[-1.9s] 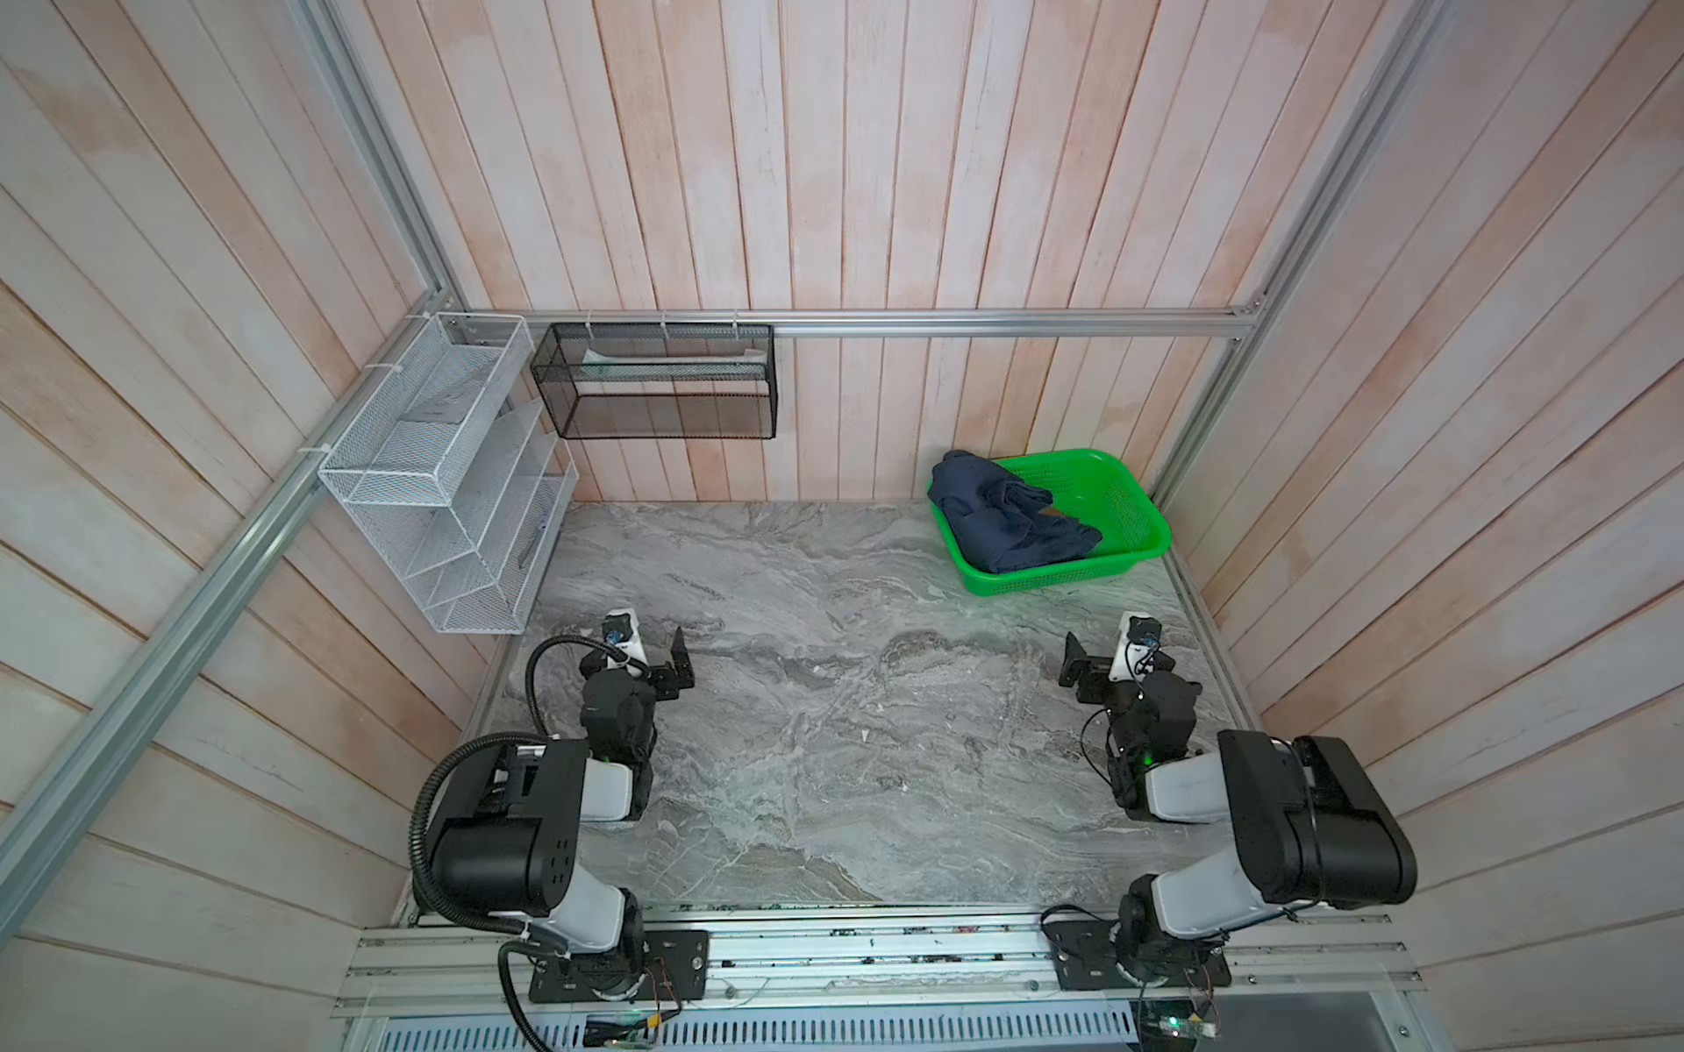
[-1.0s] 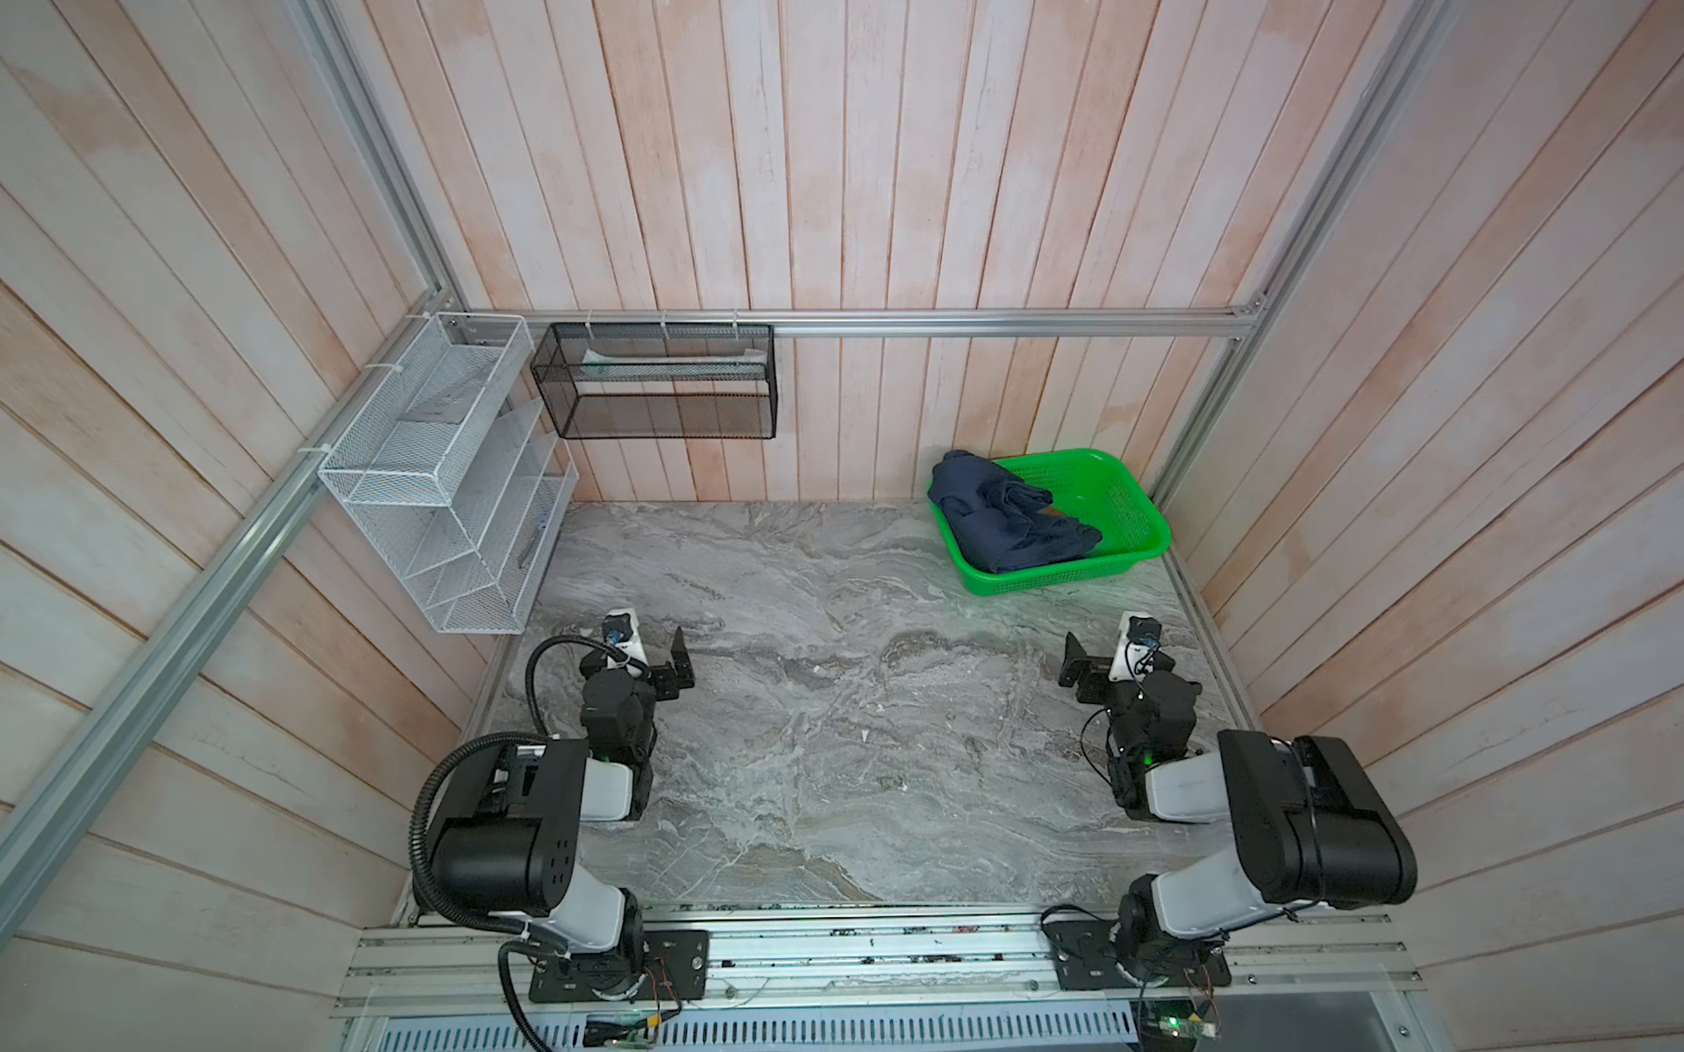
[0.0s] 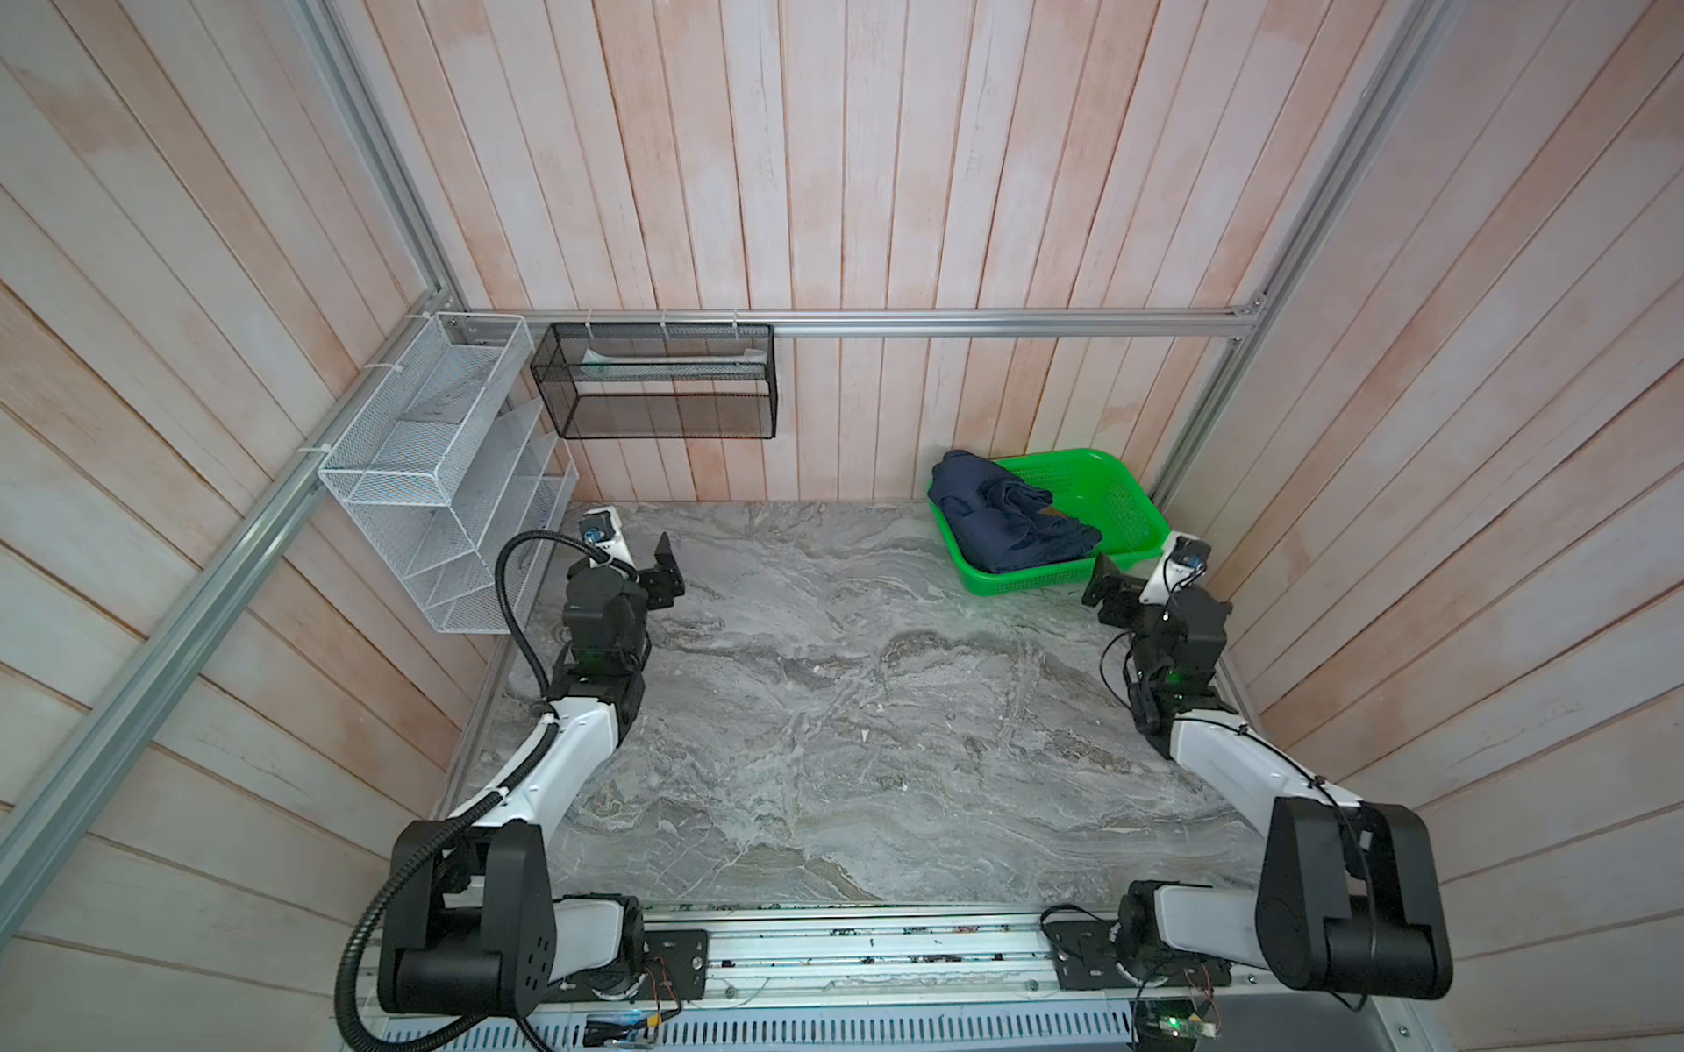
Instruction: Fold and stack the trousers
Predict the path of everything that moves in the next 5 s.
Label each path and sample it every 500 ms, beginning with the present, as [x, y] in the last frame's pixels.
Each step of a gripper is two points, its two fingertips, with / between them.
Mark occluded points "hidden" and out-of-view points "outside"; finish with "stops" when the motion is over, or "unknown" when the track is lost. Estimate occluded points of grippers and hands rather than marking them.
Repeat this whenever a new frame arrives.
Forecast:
dark blue jeans: [1005, 515] [1005, 515] [1002, 515] [995, 508] [908, 310] [829, 573] [858, 663] [858, 663] [858, 663] [860, 661] [894, 667]
robot's left gripper: [608, 549]/[666, 539] [674, 574]/[725, 561] [693, 597]/[743, 584] [688, 595]/[734, 583] [678, 608]/[728, 597] [665, 619]/[698, 614] [662, 622]/[689, 617] [602, 620]/[650, 604] [548, 642]/[604, 615] [549, 644]/[604, 618] [586, 629]/[642, 611]
robot's right gripper: [1101, 556]/[1164, 571] [1029, 496]/[1075, 518] [982, 509]/[1007, 530] [986, 457]/[986, 458] [992, 164]/[993, 164] [899, 396]/[901, 396] [917, 535]/[966, 537] [761, 734]/[786, 687] [689, 743]/[715, 692] [728, 712]/[728, 711] [825, 546]/[826, 545]

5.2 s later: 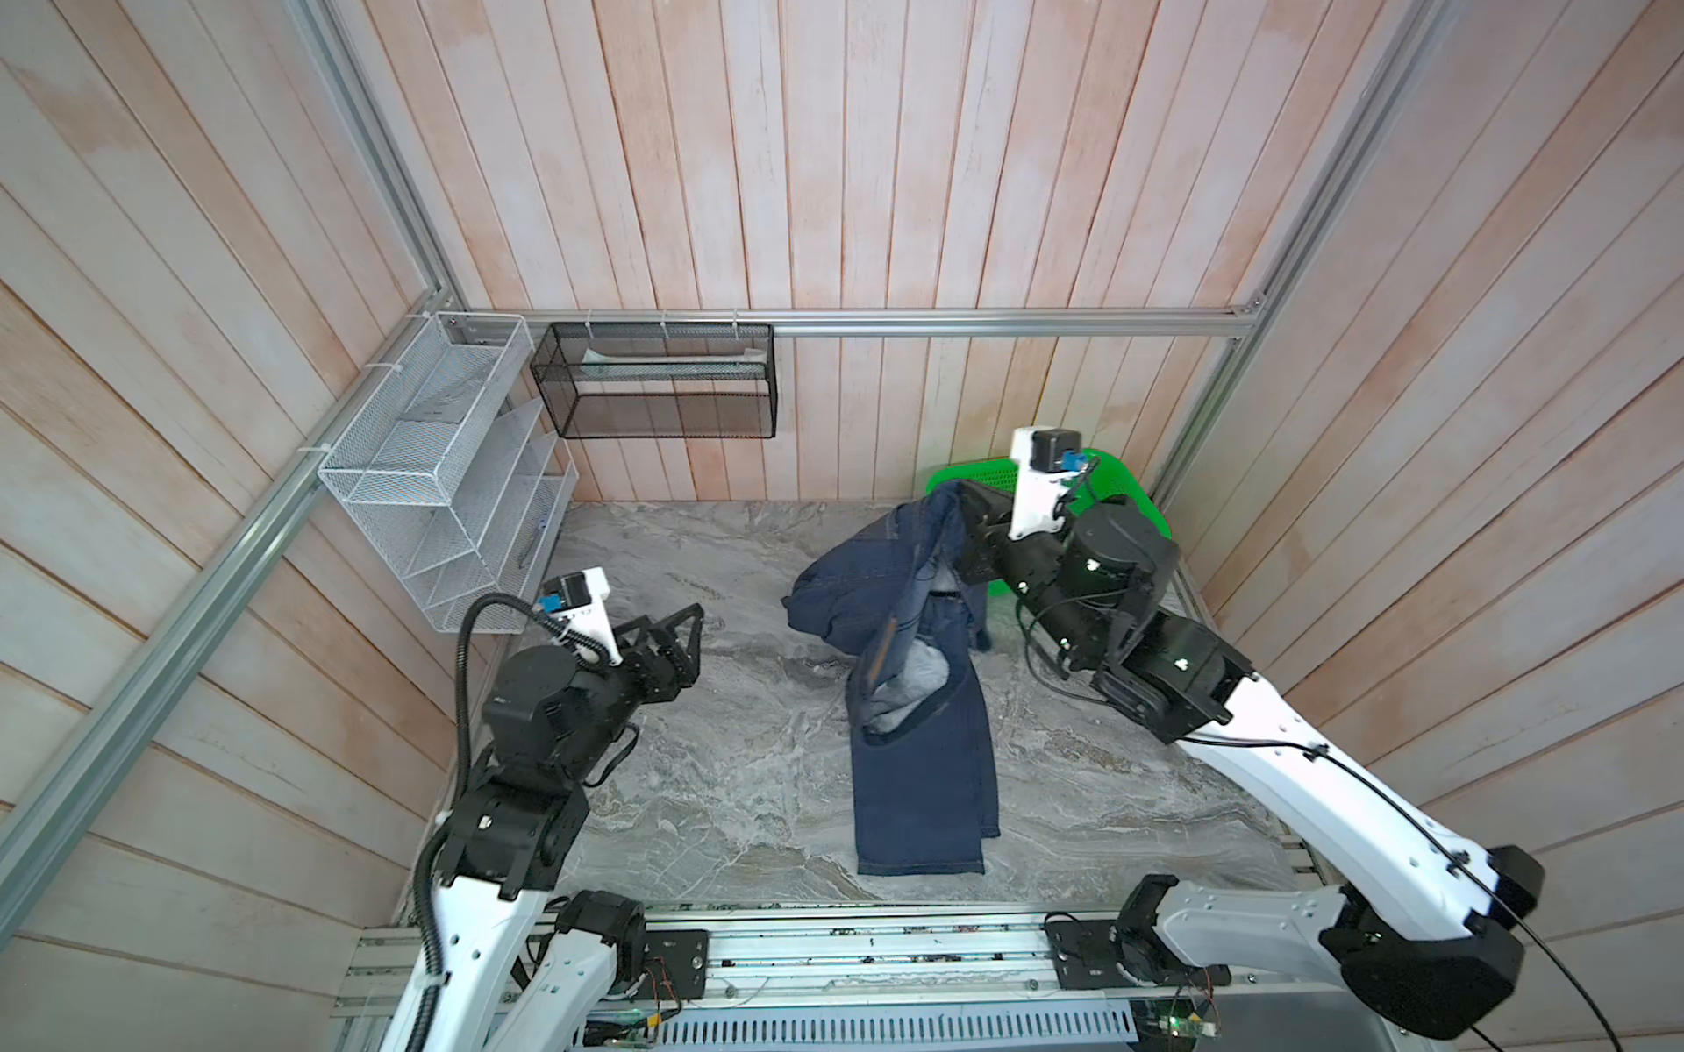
dark blue jeans: [910, 671] [971, 673] [981, 681] [992, 689] [1005, 696] [986, 676] [850, 544] [871, 589] [893, 666] [902, 688] [913, 691]
robot's left gripper: [654, 621]/[703, 611] [800, 701]/[843, 708] [822, 719]/[871, 726] [844, 640]/[890, 632] [886, 638]/[919, 622] [883, 603]/[884, 602] [674, 341]/[675, 341] [720, 543]/[720, 542] [715, 638]/[716, 638] [737, 658]/[763, 648] [694, 681]/[733, 663]
robot's right gripper: [959, 486]/[960, 486] [1106, 532]/[1107, 532] [1133, 580]/[1134, 581] [1158, 558]/[1158, 558] [1161, 549]/[1162, 549] [1153, 547]/[1154, 547] [1073, 488]/[1074, 488] [1083, 510]/[1084, 509] [1130, 577]/[1131, 577] [1141, 648]/[1170, 666] [1098, 668]/[1156, 711]

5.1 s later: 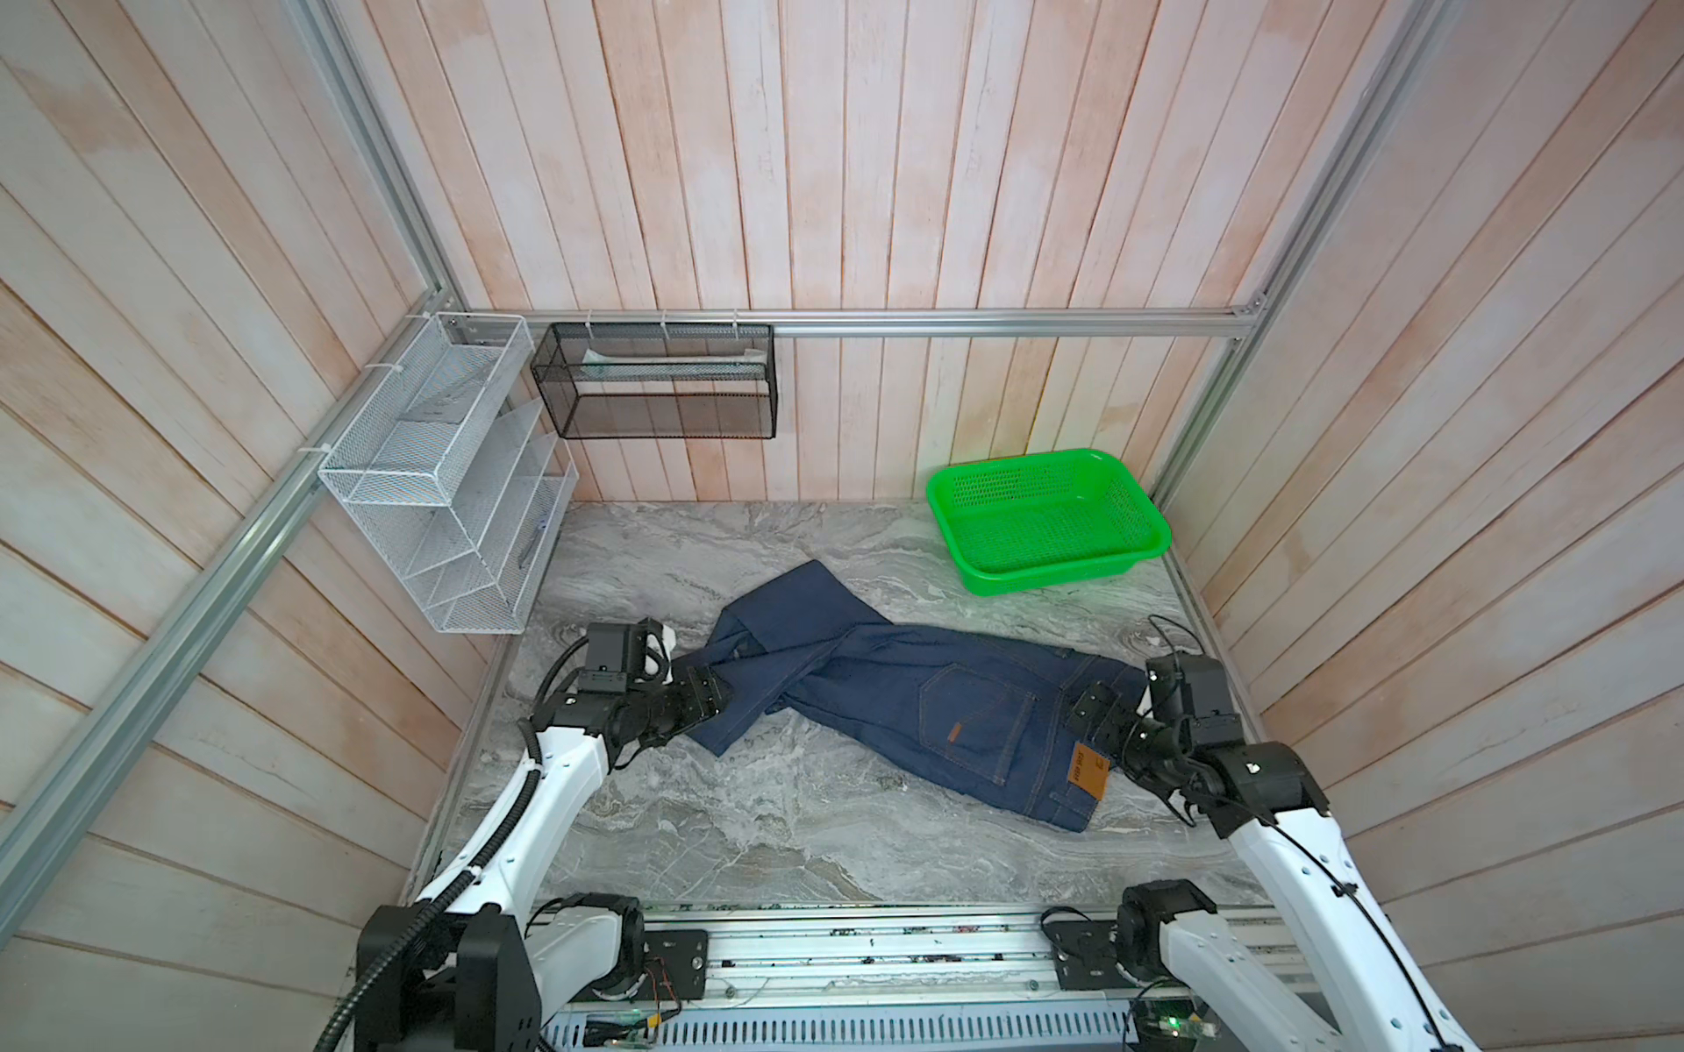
robot's left gripper: [695, 712]/[734, 691] [694, 712]/[735, 688] [703, 726]/[741, 699] [722, 713]/[745, 694] [710, 712]/[743, 688] [704, 726]/[737, 701] [714, 682]/[715, 682] [591, 570]/[592, 570] [603, 560]/[604, 559] [677, 590]/[678, 589] [695, 519]/[719, 506]
robot's right gripper: [1069, 706]/[1127, 749] [1001, 807]/[1059, 852] [1001, 775]/[1045, 820] [1030, 766]/[1031, 768] [1037, 736]/[1038, 737] [1039, 738]/[1040, 738] [1049, 694]/[1049, 695] [1143, 608]/[1143, 608] [1165, 587]/[1166, 588] [1080, 630]/[1081, 631] [1075, 572]/[1086, 585]

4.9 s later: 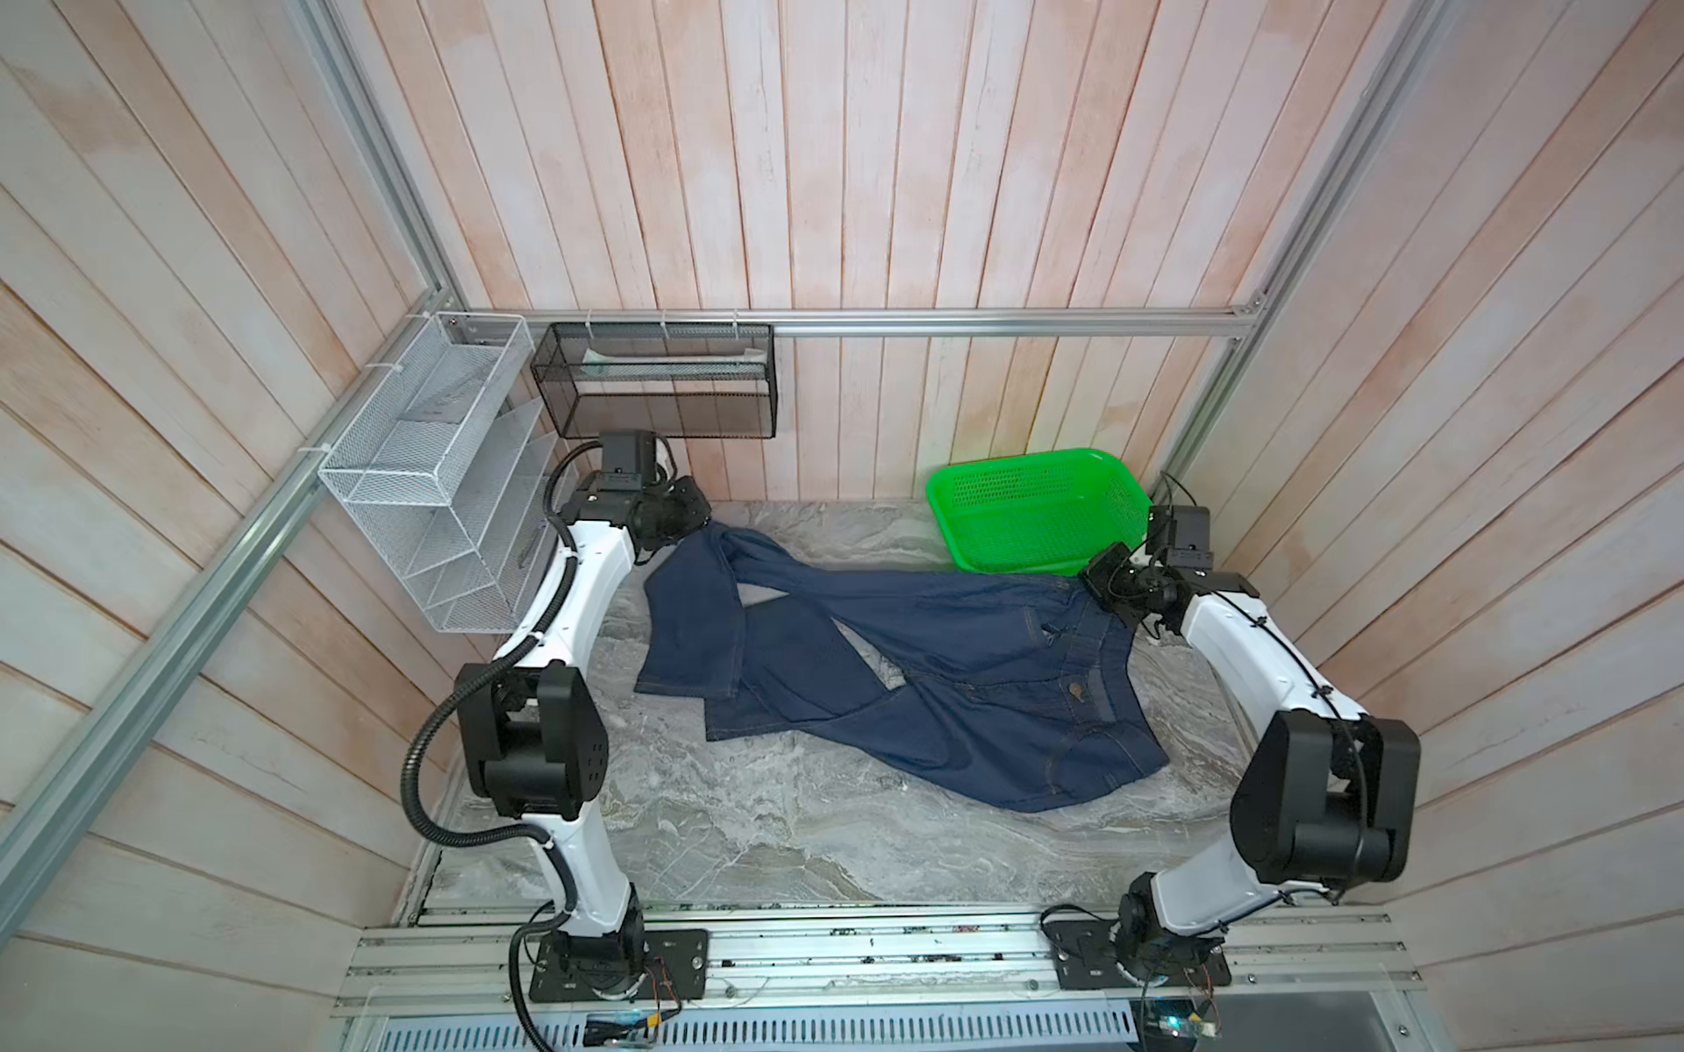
robot's left gripper: [693, 517]/[710, 508] [684, 565]/[718, 546] [720, 756]/[757, 738] [719, 719]/[751, 704] [720, 698]/[723, 697] [569, 620]/[572, 618] [560, 662]/[563, 661] [552, 676]/[555, 675] stops
robot's right gripper: [1083, 579]/[1085, 581] [1092, 561]/[1115, 587] [1066, 688]/[1089, 712] [1058, 697]/[1079, 719] [1057, 721]/[1070, 734] [1102, 736]/[1103, 737] [1107, 718]/[1113, 725] [1005, 698]/[1017, 704] [1060, 698]/[1065, 702] [1089, 689]/[1098, 698] [1126, 679]/[1152, 704]

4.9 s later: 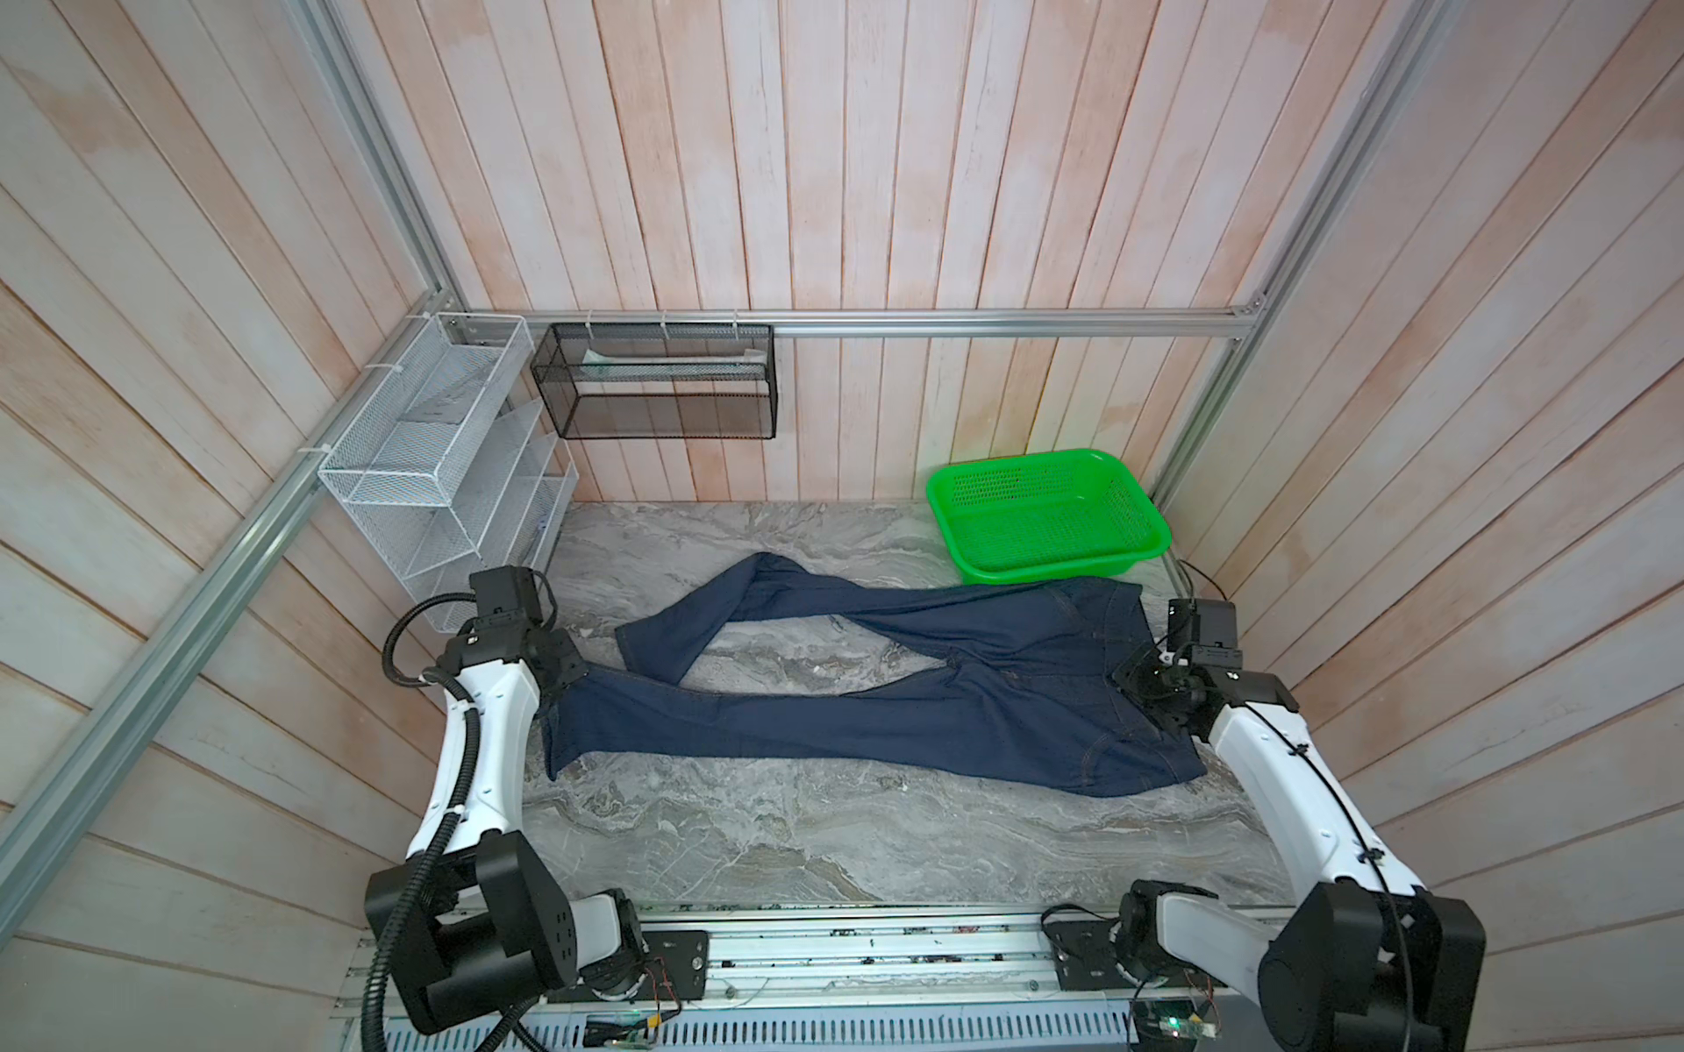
dark blue jeans: [892, 681] [890, 683] [885, 677] [875, 663] [869, 650] [879, 657] [879, 657] [882, 657] [885, 657] stops
robot's left gripper: [548, 679]/[551, 678] [556, 693]/[559, 692] [558, 692]/[561, 690] [559, 692]/[561, 691] [557, 657]/[559, 655] [579, 661]/[611, 646] [580, 692]/[621, 670] [625, 727]/[663, 706] [624, 727]/[644, 717] [625, 704]/[626, 703] [589, 690]/[591, 690]
robot's right gripper: [1117, 670]/[1143, 695] [1124, 736]/[1153, 765] [1113, 760]/[1140, 792] [1118, 760]/[1119, 761] [1148, 664]/[1149, 665] [1127, 698]/[1127, 699] [1125, 688]/[1127, 691] [1121, 693]/[1123, 695] [1119, 693]/[1120, 695] [1118, 697]/[1120, 700] [1122, 739]/[1124, 742]

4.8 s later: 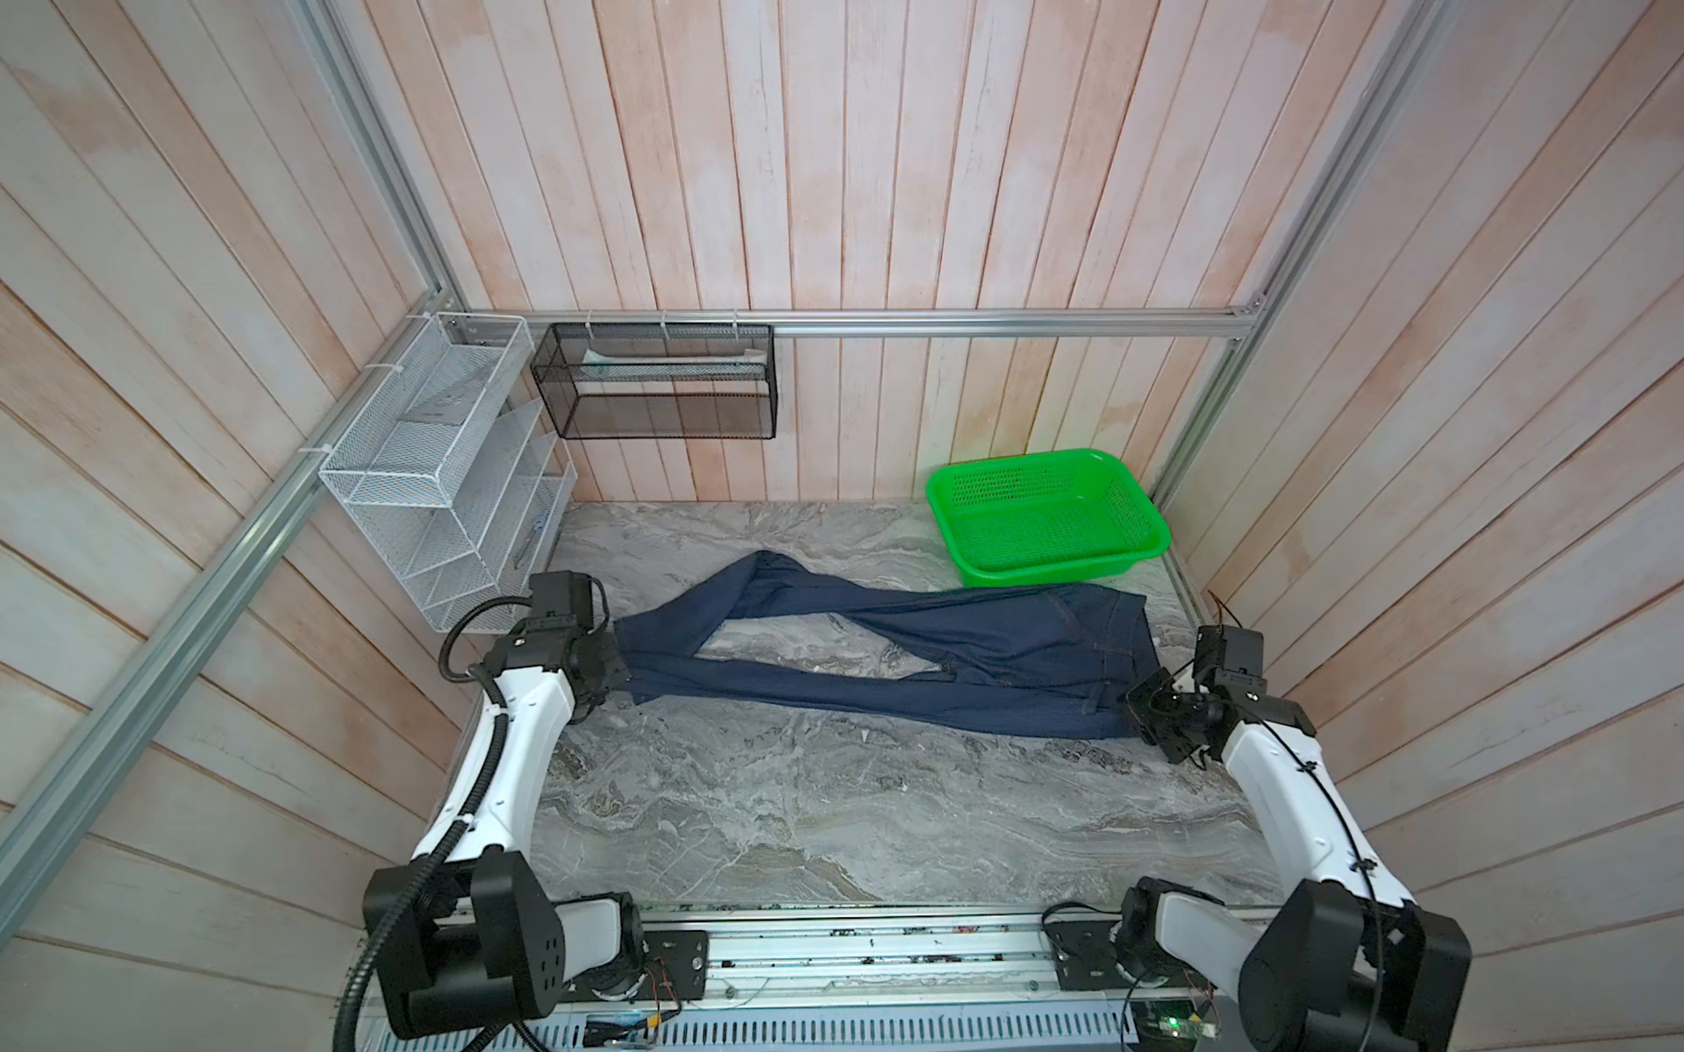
dark blue jeans: [889, 655] [897, 686] [887, 707] [887, 707] [905, 717] stops
robot's left gripper: [594, 681]/[595, 681] [586, 702]/[587, 702] [549, 696]/[591, 675] [624, 724]/[646, 712] [628, 732]/[650, 720] [625, 681]/[658, 665] [654, 673]/[687, 659] [673, 702]/[707, 691] [677, 649]/[679, 648] [633, 606]/[636, 605] [649, 630]/[651, 629]
robot's right gripper: [1123, 710]/[1126, 713] [1122, 768]/[1128, 774] [1127, 728]/[1147, 751] [1086, 700]/[1100, 715] [1119, 716]/[1131, 732] [1129, 665]/[1146, 683] [1083, 687]/[1098, 703] [1072, 695]/[1086, 710] [1070, 698]/[1085, 713] [1079, 704]/[1094, 719] [1080, 727]/[1092, 738]

